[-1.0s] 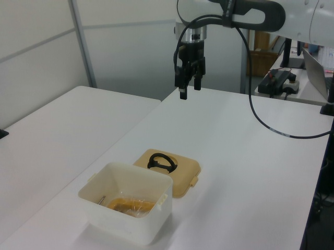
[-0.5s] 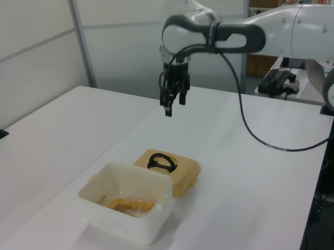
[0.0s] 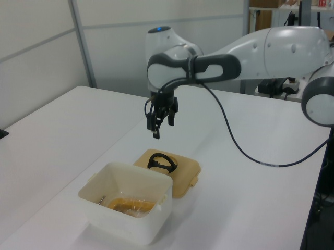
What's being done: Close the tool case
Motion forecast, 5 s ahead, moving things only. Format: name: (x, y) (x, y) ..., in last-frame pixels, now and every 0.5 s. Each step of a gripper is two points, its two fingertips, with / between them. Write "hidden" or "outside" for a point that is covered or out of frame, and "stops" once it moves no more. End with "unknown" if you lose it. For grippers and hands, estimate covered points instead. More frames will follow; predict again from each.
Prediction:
tan lid with black handle: (165, 172) (165, 172) (165, 172) (165, 173) (165, 166) (170, 146) (160, 141) (146, 154) (136, 167) (130, 177) (128, 186)
gripper: (171, 126)/(158, 138) (168, 140)/(154, 153) (166, 149)/(153, 162) (163, 159)/(157, 164) (161, 152)/(160, 154) (168, 130)/(166, 131) (159, 124)/(157, 126) (145, 136)/(143, 137) (134, 148)/(132, 150) (129, 156)/(127, 158) (126, 168)/(124, 170)

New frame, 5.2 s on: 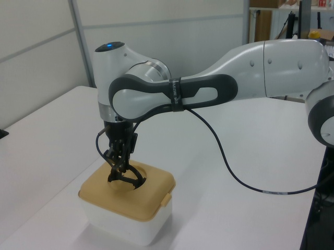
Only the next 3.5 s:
gripper: (125, 169)/(123, 171) (128, 164)/(117, 174) (140, 147)/(123, 164) (158, 127)/(141, 144) (169, 117)/(152, 132) (177, 109)/(160, 122) (181, 102)/(164, 115) (181, 102)/(164, 115)

